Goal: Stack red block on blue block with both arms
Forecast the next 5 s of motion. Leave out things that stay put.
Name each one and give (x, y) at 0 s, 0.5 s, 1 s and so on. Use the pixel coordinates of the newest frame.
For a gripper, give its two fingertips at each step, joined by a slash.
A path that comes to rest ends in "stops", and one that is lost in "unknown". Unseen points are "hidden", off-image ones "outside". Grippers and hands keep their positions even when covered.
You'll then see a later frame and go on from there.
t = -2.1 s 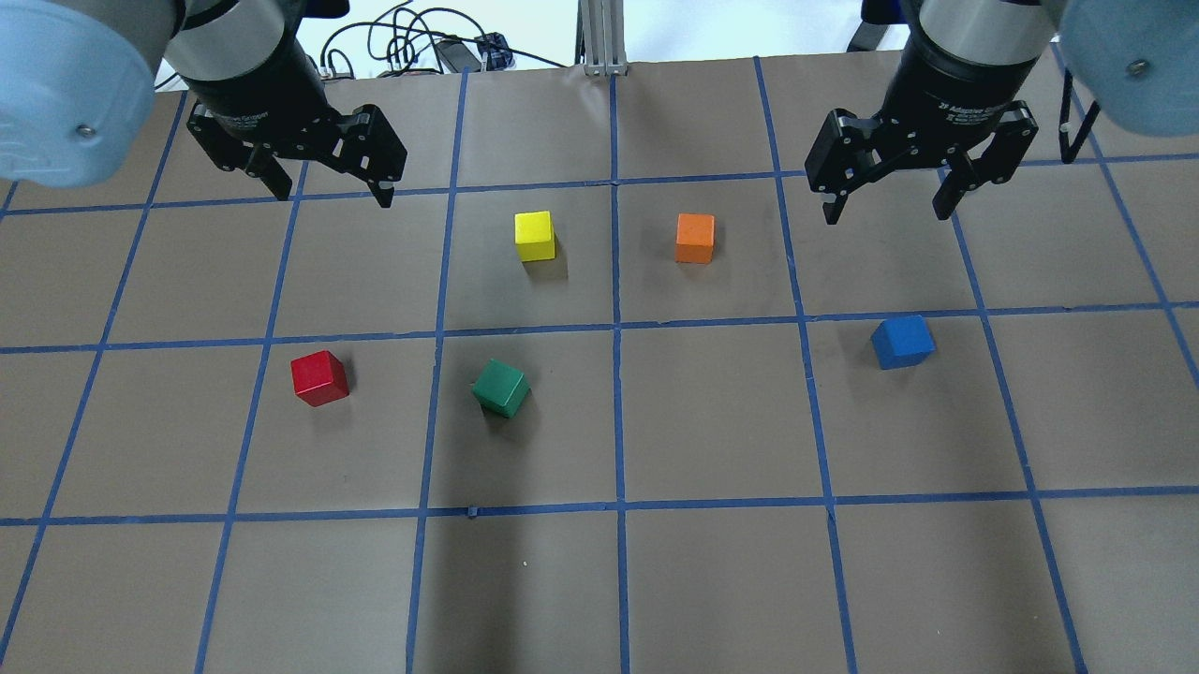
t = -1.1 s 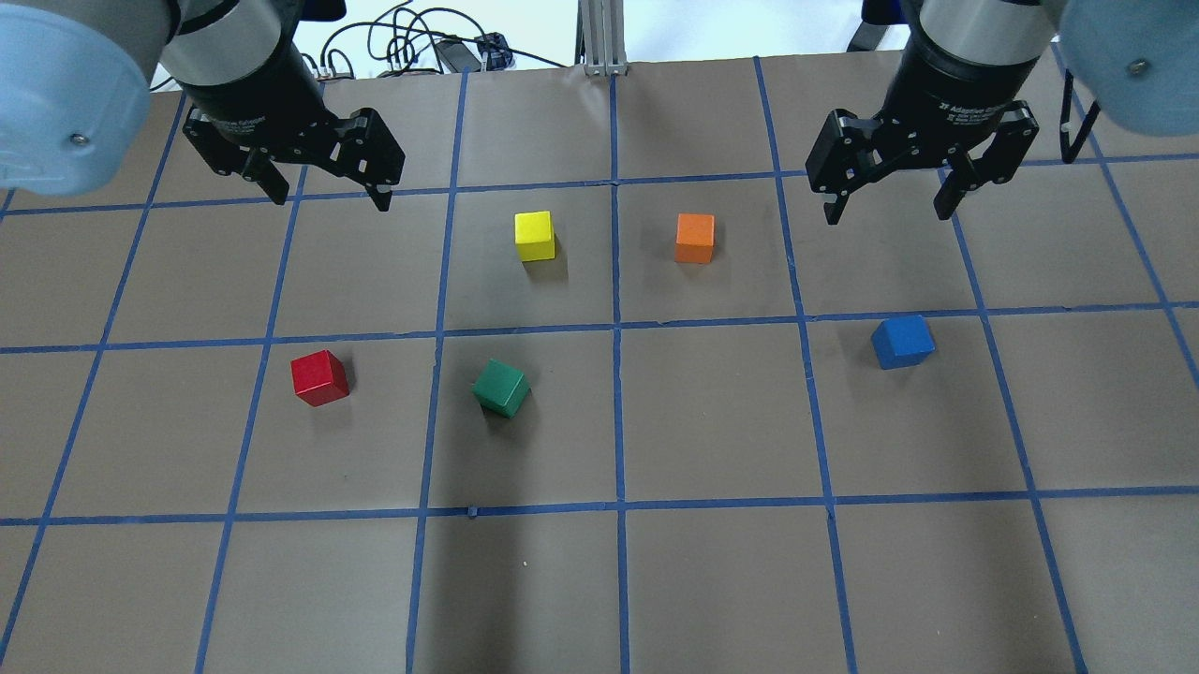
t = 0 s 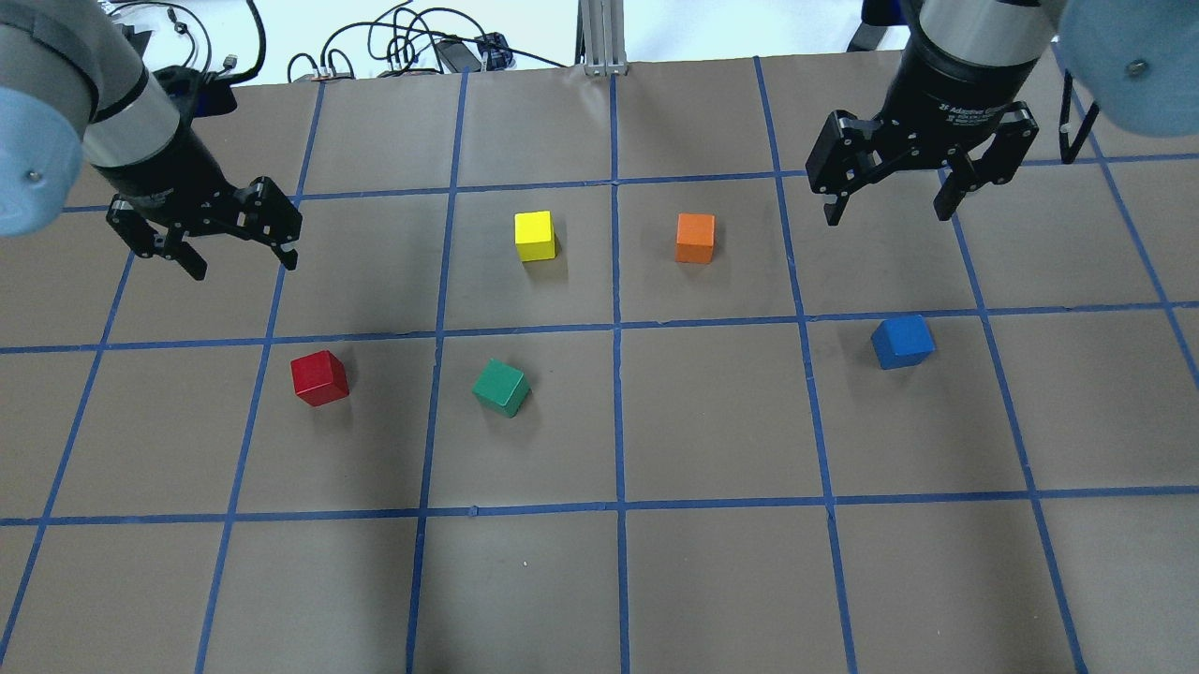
red block: (320, 378) (320, 378) (320, 378) (319, 378) (358, 335) (486, 318) (582, 299) (606, 304) stops
robot's left gripper: (209, 274)/(293, 265) (241, 345)/(312, 333) (276, 386)/(342, 373) (298, 390)/(344, 382) (338, 343)/(377, 341) (469, 323)/(509, 324) (564, 307)/(604, 302) (593, 309)/(631, 304) (567, 296)/(633, 290) (458, 230)/(532, 229) (310, 206)/(398, 209)
robot's right gripper: (834, 217)/(935, 213) (834, 217)/(935, 213) (834, 217)/(935, 213) (834, 218)/(935, 214) (838, 223)/(939, 218) (839, 228)/(940, 223) (839, 229)/(940, 224) (840, 230)/(941, 224) (844, 230)/(945, 226) (836, 259)/(934, 256) (803, 246)/(895, 242)

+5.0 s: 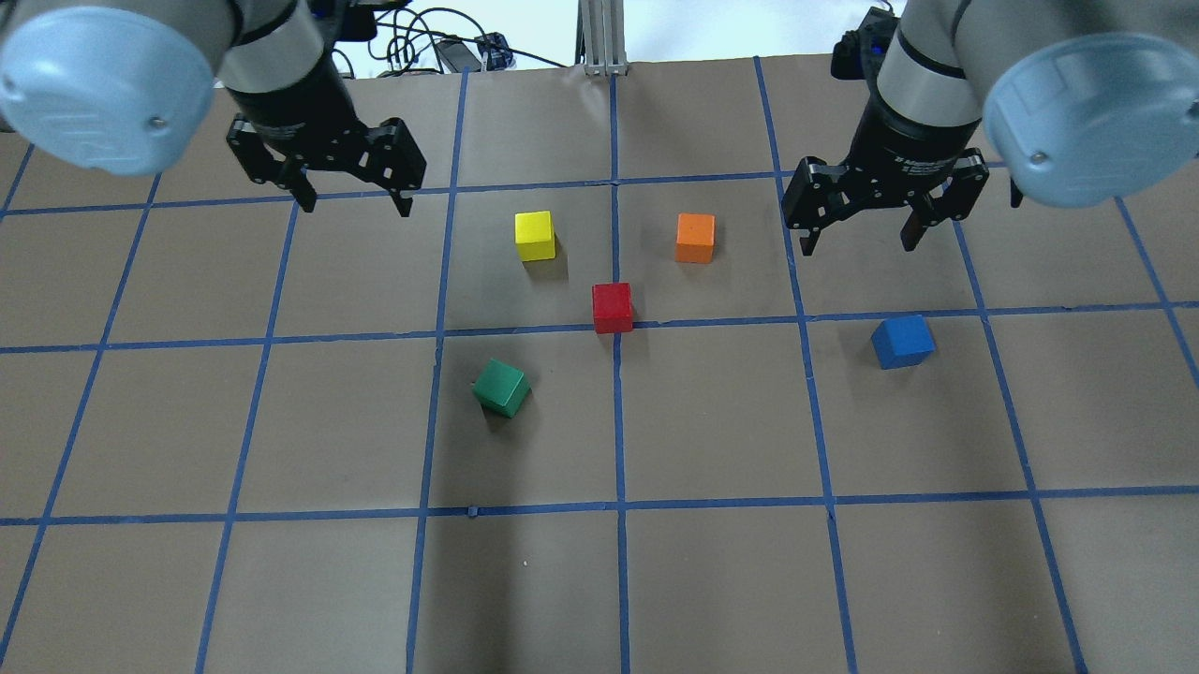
red block: (613, 309) (613, 309) (613, 309) (613, 309) (613, 309) (613, 309) (611, 311) (619, 286) (712, 270) (825, 256) (909, 258)
robot's left gripper: (317, 206)/(405, 209) (248, 196)/(342, 199) (251, 187)/(346, 189) stops
robot's right gripper: (807, 247)/(900, 244) (698, 246)/(779, 238) (646, 262)/(721, 255) (601, 286)/(671, 278) (590, 301)/(656, 294) (578, 311)/(642, 306) (588, 314)/(635, 308) (598, 295)/(636, 290) (686, 236)/(731, 235) (829, 229)/(878, 226) (895, 264)/(942, 260)

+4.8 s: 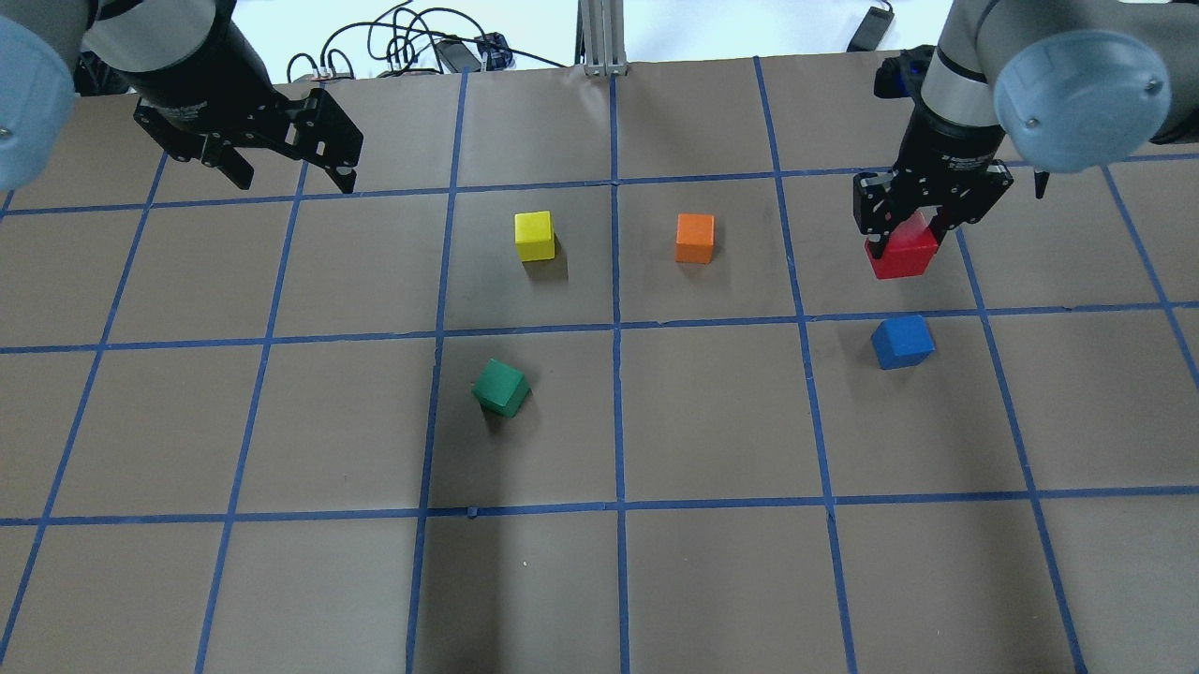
red block: (901, 247) (924, 281) (930, 302) (924, 318) stops
robot's right gripper: (878, 252)/(926, 248) (911, 286)/(955, 280) (911, 309)/(953, 303) (904, 323)/(945, 317) (902, 329)/(943, 323) (901, 329)/(946, 322) (897, 320)/(964, 309) (914, 264)/(996, 254) (866, 215)/(963, 206) (831, 243)/(928, 232) (839, 241)/(937, 231)

